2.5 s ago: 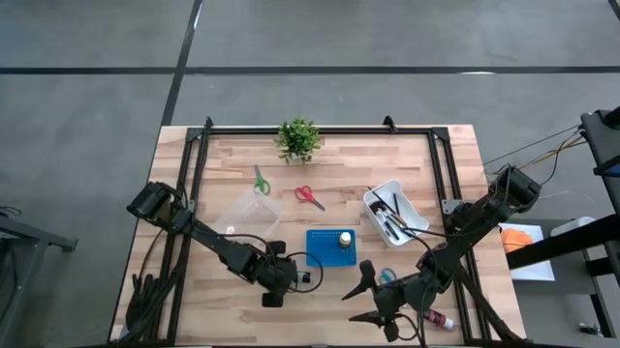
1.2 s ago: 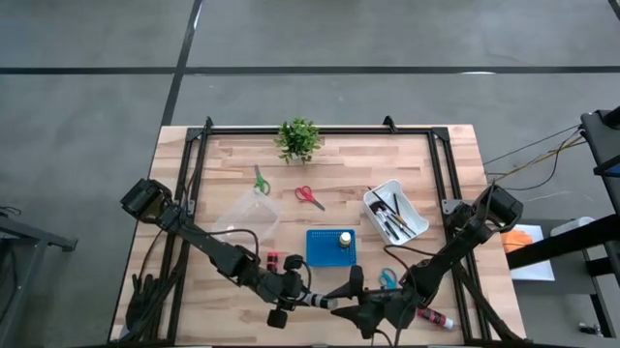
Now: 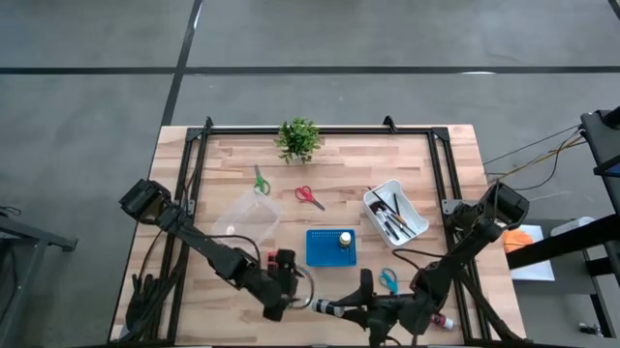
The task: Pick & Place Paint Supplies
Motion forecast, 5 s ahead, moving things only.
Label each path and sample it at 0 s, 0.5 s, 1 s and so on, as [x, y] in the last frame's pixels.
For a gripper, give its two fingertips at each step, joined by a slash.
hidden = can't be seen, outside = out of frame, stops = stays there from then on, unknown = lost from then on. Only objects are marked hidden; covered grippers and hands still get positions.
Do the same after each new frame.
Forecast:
grey paint bottle: [329, 308] [331, 314] [332, 315] [332, 313] [331, 306] [329, 297] [312, 267] hidden hidden hidden hidden
robot's left gripper: [302, 278]/[298, 299] [321, 283]/[318, 298] [324, 303]/[319, 319] [325, 305]/[319, 322] [326, 301]/[323, 311] [322, 291]/[320, 300] [304, 259]/[300, 267] [310, 244]/[304, 249] [312, 237]/[305, 240] [316, 226]/[308, 228] [321, 227]/[313, 229]
robot's right gripper: [335, 313]/[334, 305] [349, 327]/[348, 319] [349, 325]/[349, 318] [348, 322]/[348, 315] [348, 321]/[348, 314] [350, 332]/[349, 311] [359, 327]/[363, 300] [369, 321]/[376, 296] [372, 318]/[379, 292] [372, 310]/[379, 284] [372, 305]/[380, 280]

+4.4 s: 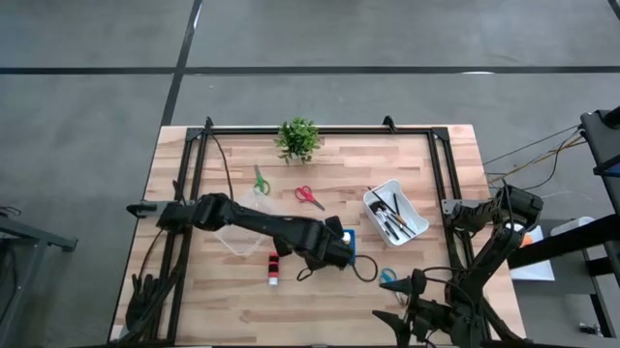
robot's left gripper: [314, 228]/[306, 231] [321, 225]/[313, 227] [317, 231]/[310, 234] [311, 245]/[303, 248] [316, 245]/[308, 248] [317, 235]/[310, 238] [322, 231]/[311, 235] [325, 229]/[316, 234] [307, 240]/[304, 250] [276, 277]/[268, 283] [272, 255]/[264, 258]

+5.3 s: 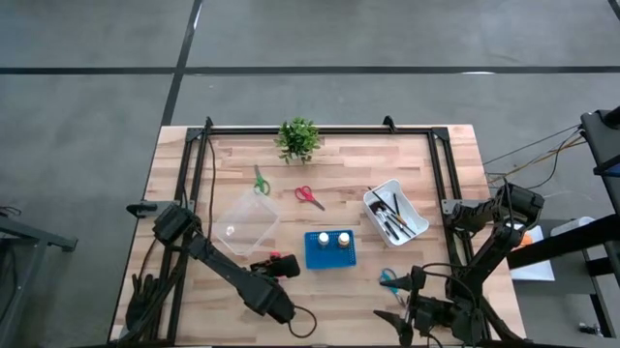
red paint bottle: [273, 268] hidden hidden hidden hidden hidden [321, 291] stops
robot's left gripper: [278, 258]/[270, 260] [285, 261]/[276, 263] [286, 270]/[278, 274] [287, 276]/[279, 281] [287, 280]/[279, 286] [305, 290]/[299, 298] [319, 283]/[315, 292] [325, 277]/[322, 287] [324, 277]/[321, 287] [324, 277]/[322, 287] [316, 261]/[312, 279]
robot's right gripper: [373, 311]/[379, 284] [373, 312]/[379, 284] [373, 312]/[379, 285] [373, 313]/[378, 286] [374, 314]/[379, 287] [374, 329]/[373, 301] [352, 323]/[348, 296] [335, 309]/[333, 282] [332, 302]/[330, 284] [330, 292]/[329, 284] [330, 295]/[329, 287]

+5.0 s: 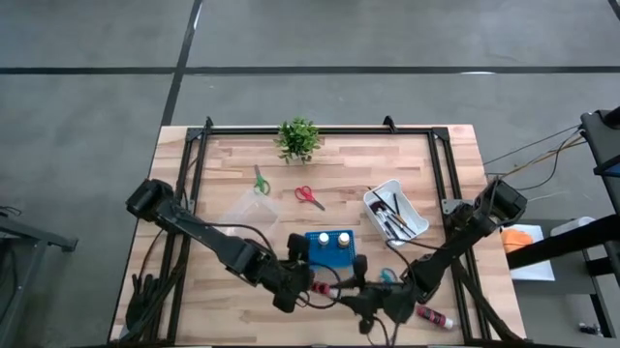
red paint bottle: [324, 289] hidden hidden hidden hidden hidden hidden hidden [346, 256] stops
robot's left gripper: [316, 261]/[312, 279] [293, 239]/[291, 265] [280, 230]/[285, 248] [280, 231]/[285, 248] [280, 231]/[285, 249] [280, 232]/[285, 249] [280, 233]/[285, 250] [280, 230]/[285, 247] [293, 177]/[300, 193] [301, 175]/[301, 193] [301, 180]/[300, 197]
robot's right gripper: [330, 295]/[329, 287] [336, 281]/[336, 273] [335, 253]/[335, 246] [341, 253]/[342, 246] [340, 255]/[341, 248] [343, 256]/[345, 249] [343, 258]/[345, 246] [338, 271]/[339, 255] [354, 275]/[355, 258] [379, 265]/[382, 249] [414, 302]/[419, 289]

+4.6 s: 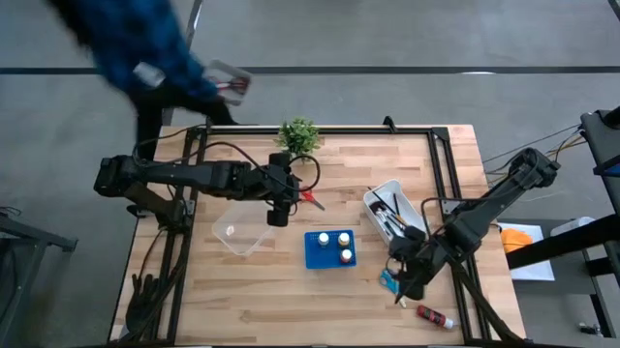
dark pink paint bottle: [435, 317] [435, 317] hidden hidden hidden hidden hidden hidden [397, 290] [387, 279] [372, 290]
robot's left gripper: [302, 179]/[301, 197] [301, 180]/[300, 197] [304, 188]/[303, 206] [305, 201]/[303, 220] [305, 205]/[303, 224] [305, 205]/[302, 224] [304, 206]/[302, 225] [304, 210]/[302, 228] [321, 238]/[313, 258] [331, 242]/[324, 261] [327, 245]/[320, 264]
robot's right gripper: [388, 276]/[391, 260] [413, 313]/[417, 299] [421, 322]/[427, 308] [430, 319]/[436, 304] [445, 327]/[448, 310] [438, 331]/[440, 314] [432, 325]/[433, 310] [402, 305]/[403, 297] [393, 291]/[397, 281] [377, 277]/[381, 267] [363, 293]/[366, 283]

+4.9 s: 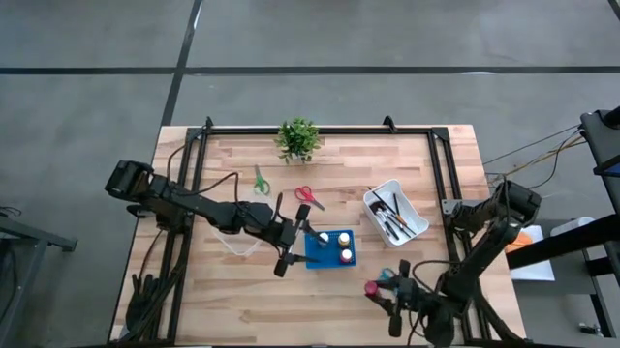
dark pink paint bottle: [375, 289] [360, 295] [353, 301] [357, 302] [360, 302] [360, 305] [358, 306] [357, 306] [353, 306] [347, 306] [341, 306]
robot's left gripper: [328, 243]/[321, 262] [325, 250]/[318, 269] [323, 256]/[315, 274] [323, 256]/[315, 274] [323, 257]/[314, 276] [322, 259]/[314, 277] [321, 260]/[313, 279] [320, 262]/[312, 280] [315, 269]/[306, 286] [314, 285]/[312, 289] [329, 308]/[329, 309]
robot's right gripper: [366, 293]/[368, 283] [349, 303]/[351, 293] [344, 305]/[345, 292] [357, 324]/[355, 302] [371, 314]/[373, 293] [374, 310]/[375, 292] [371, 311]/[371, 301] [366, 311]/[366, 302] [364, 316]/[364, 308] [351, 316]/[351, 308] [346, 308]/[346, 300]

